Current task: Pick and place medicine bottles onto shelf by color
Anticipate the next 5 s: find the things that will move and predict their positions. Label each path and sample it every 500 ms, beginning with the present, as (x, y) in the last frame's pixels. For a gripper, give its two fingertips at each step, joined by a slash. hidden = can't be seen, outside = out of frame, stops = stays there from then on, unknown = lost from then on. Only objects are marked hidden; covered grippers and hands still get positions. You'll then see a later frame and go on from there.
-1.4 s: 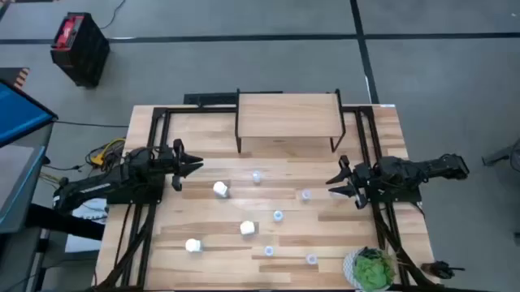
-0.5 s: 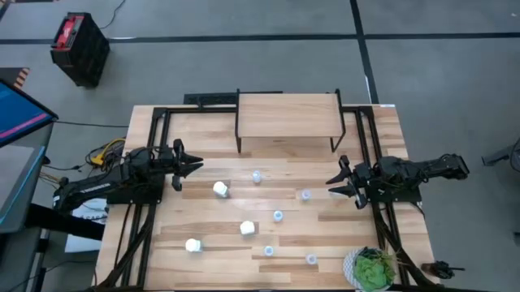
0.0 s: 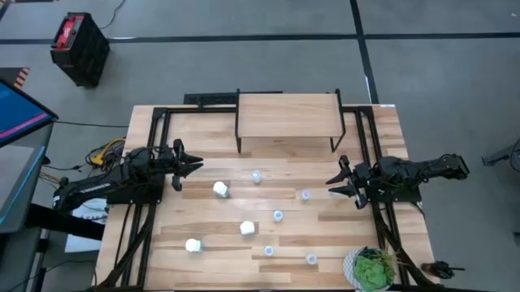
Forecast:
robot's left gripper: (203, 160)/(204, 163) (203, 160)/(204, 163) (203, 159)/(204, 163) (201, 150)/(203, 154) stops
robot's right gripper: (328, 191)/(326, 183) (328, 191)/(326, 183) (328, 191)/(326, 183) (328, 190)/(326, 182) (333, 180)/(331, 172) (332, 156)/(333, 148) (347, 158)/(349, 151) (350, 166)/(352, 157) (352, 171)/(359, 162) (339, 183)/(348, 174) (336, 191)/(346, 183)

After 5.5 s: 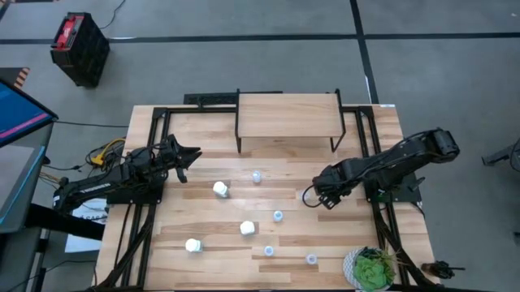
robot's right gripper: (335, 197)/(344, 188) (332, 196)/(342, 187) (334, 194)/(340, 189) (324, 183)/(327, 177) (315, 128)/(319, 123) (317, 109)/(322, 104) (318, 109)/(323, 104) (316, 109)/(322, 102) (314, 107)/(320, 100) (312, 94)/(319, 88) (316, 113)/(322, 104)

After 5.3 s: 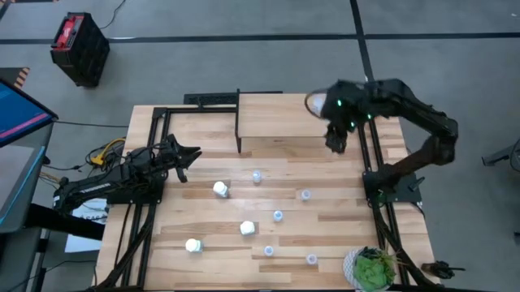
robot's right gripper: (323, 139)/(327, 130) (325, 175)/(327, 166) (315, 196)/(316, 186) (309, 203)/(309, 194) (313, 199)/(313, 189) (312, 192)/(314, 181) (306, 178)/(310, 169) (307, 178)/(311, 169) (306, 176)/(310, 167) (306, 181)/(311, 167) (305, 180)/(311, 167)

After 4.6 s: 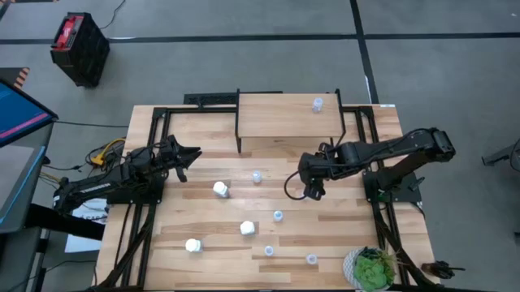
small purple-label medicine bottle: (305, 195) (305, 195) (305, 195) (305, 195) (305, 195) hidden hidden hidden hidden (289, 208) (290, 208)
robot's right gripper: (306, 180)/(311, 166) (306, 185)/(312, 173) (308, 201)/(311, 187) (305, 199)/(308, 186) (304, 198)/(307, 185) (307, 209)/(308, 196) (310, 216)/(308, 202) (307, 205)/(305, 192) (299, 208)/(297, 194) (293, 212)/(292, 198) (298, 210)/(298, 197)

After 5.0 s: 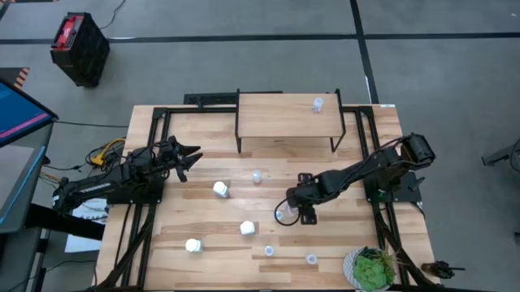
robot's right gripper: (298, 210)/(298, 197) (296, 213)/(297, 199) (304, 241)/(306, 226) (316, 262)/(320, 247) (314, 261)/(321, 249) (310, 271)/(319, 261) (311, 266)/(321, 257) (307, 262)/(316, 253) (307, 262)/(317, 253) (305, 255)/(314, 245) (299, 277)/(302, 261)

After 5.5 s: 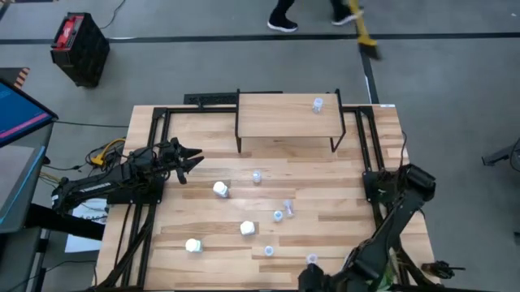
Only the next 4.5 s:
robot's right gripper: outside (309, 265)/(315, 249) (309, 263)/(313, 246) (306, 260)/(312, 245) (309, 260)/(317, 246) (308, 260)/(315, 246) (309, 259)/(316, 245) (308, 261)/(316, 248) stops

